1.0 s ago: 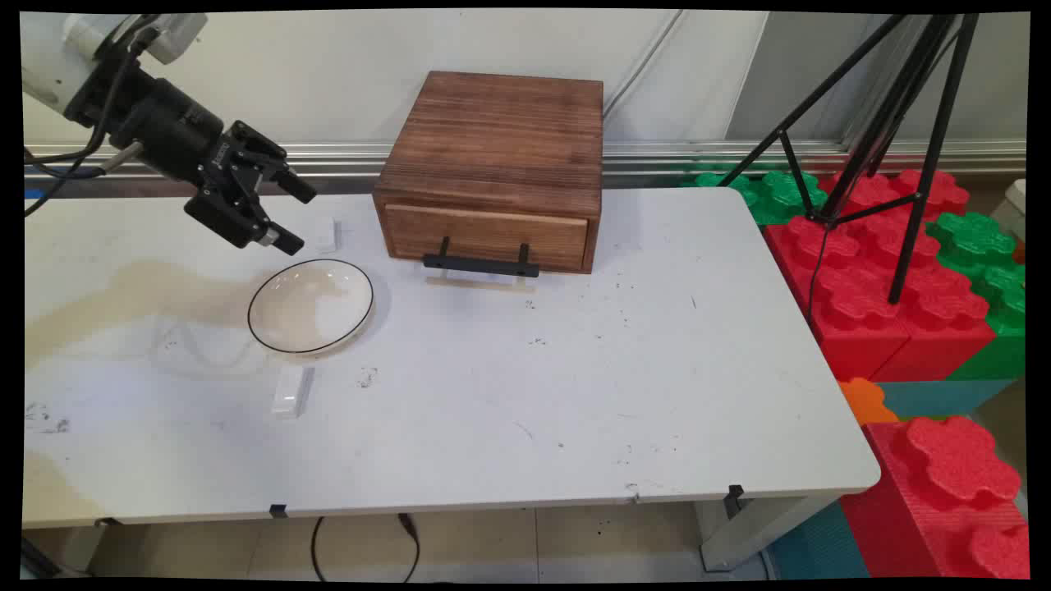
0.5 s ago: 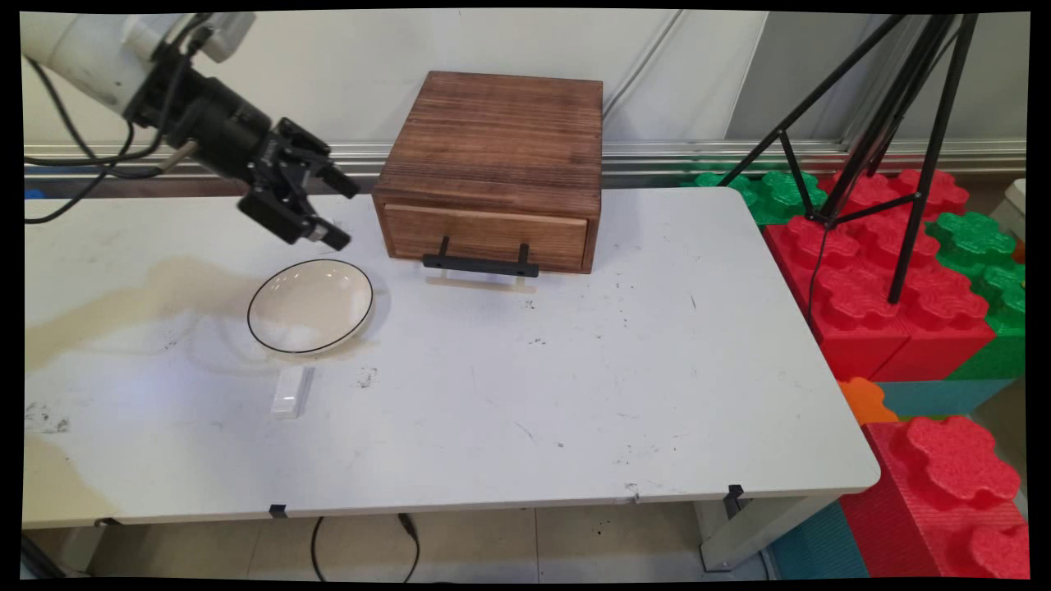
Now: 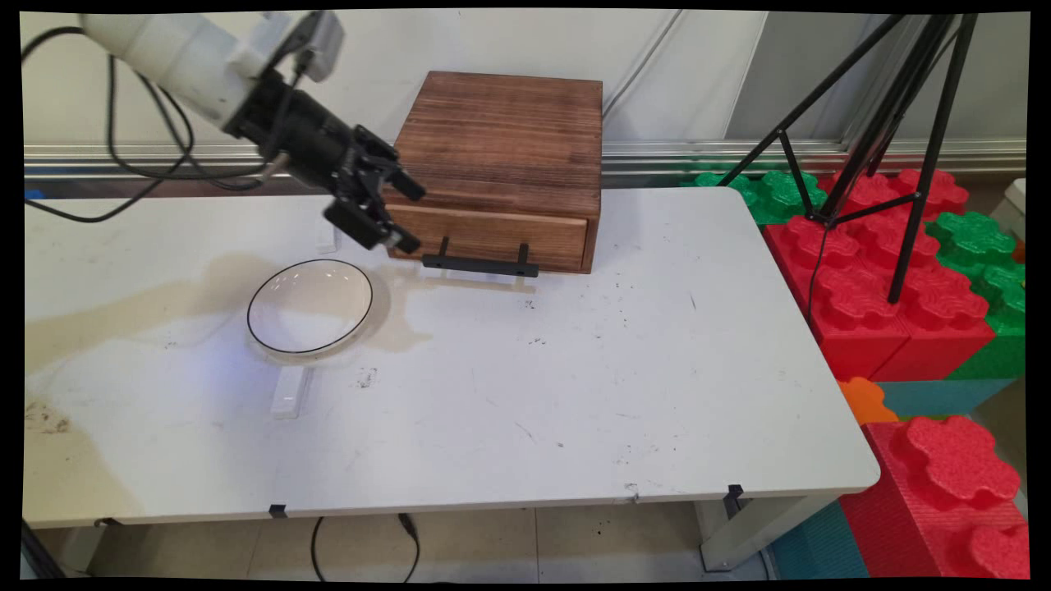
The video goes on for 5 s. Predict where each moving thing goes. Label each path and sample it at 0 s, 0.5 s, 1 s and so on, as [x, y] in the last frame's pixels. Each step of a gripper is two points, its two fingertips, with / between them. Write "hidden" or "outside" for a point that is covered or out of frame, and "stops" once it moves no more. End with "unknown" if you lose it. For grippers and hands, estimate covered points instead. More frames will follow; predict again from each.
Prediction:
wooden drawer with black handle: [493, 200] [493, 200] [493, 200] [493, 200] [493, 200] [493, 200] [492, 205] [491, 212] [489, 224] [485, 238] [482, 254]
metal fork: hidden hidden hidden hidden hidden hidden hidden hidden [497, 230] [494, 245] [490, 262]
black robot gripper: [422, 194]/[415, 246] [462, 218]/[457, 270] [481, 235]/[476, 285] [488, 243]/[479, 293] [486, 251]/[474, 299] [482, 258]/[466, 306] [480, 268]/[465, 317] [483, 282]/[468, 332] [483, 298]/[468, 349] [477, 318]/[460, 373] [472, 340]/[454, 398]

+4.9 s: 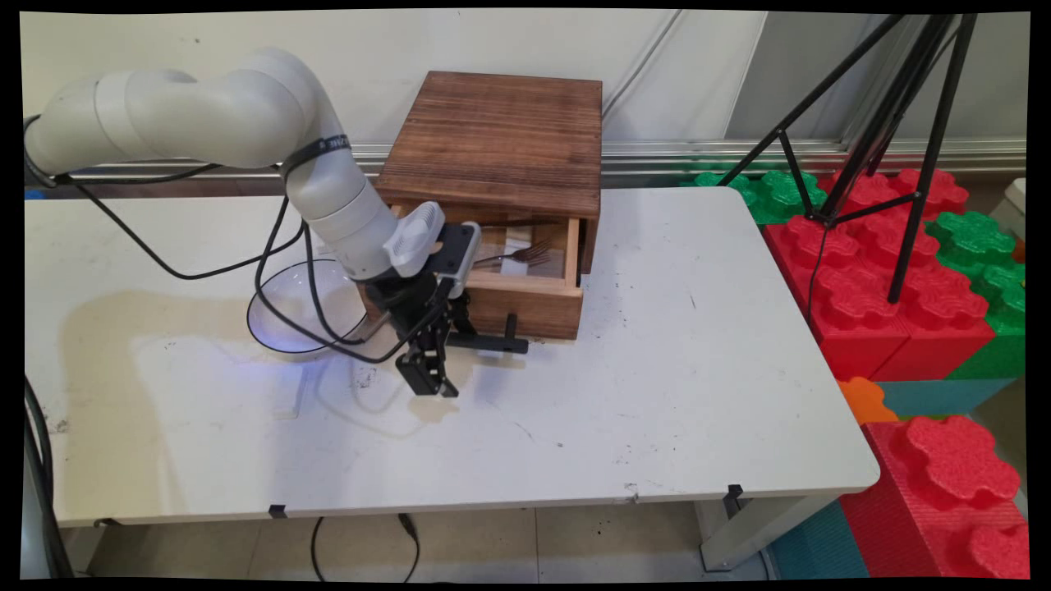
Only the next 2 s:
wooden drawer with black handle: [483, 251] [478, 270] [474, 289] [471, 302] [468, 308]
metal knife: [499, 223] [495, 244] [490, 261] [485, 272] [482, 278]
metal fork: [491, 259] [487, 280] [481, 301] [476, 315] [473, 321]
black robot gripper: [473, 337]/[455, 394] [467, 364]/[447, 425] [463, 389]/[437, 455] [457, 407]/[427, 476] [451, 414]/[417, 486]

